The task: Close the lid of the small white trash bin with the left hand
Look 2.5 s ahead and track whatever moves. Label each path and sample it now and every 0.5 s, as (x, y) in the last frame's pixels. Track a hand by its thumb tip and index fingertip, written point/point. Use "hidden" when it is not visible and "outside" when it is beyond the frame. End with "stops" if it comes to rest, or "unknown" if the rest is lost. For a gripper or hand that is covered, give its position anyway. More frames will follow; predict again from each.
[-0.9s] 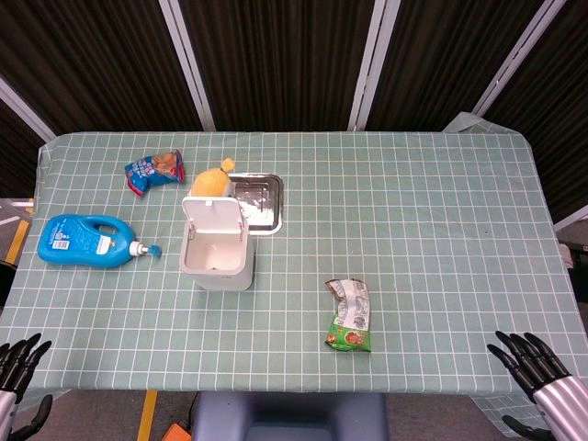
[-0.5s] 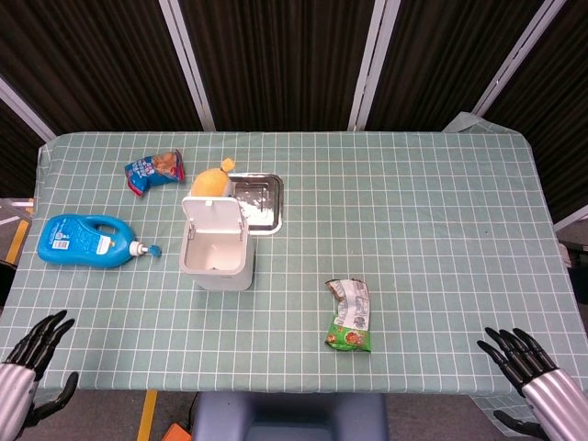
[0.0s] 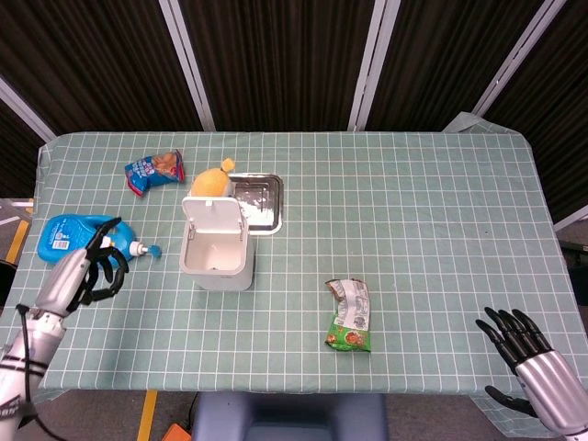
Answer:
left robot hand: (114, 250)/(120, 219) (190, 203)/(198, 173) (199, 246)/(213, 219) (208, 282)/(225, 257) (200, 293)/(217, 256) (105, 344)/(110, 295)
right robot hand: (486, 388)/(476, 321) (480, 365)/(471, 300) (480, 371)/(471, 305) (481, 376)/(471, 309) (481, 381)/(472, 313) (475, 388)/(462, 321)

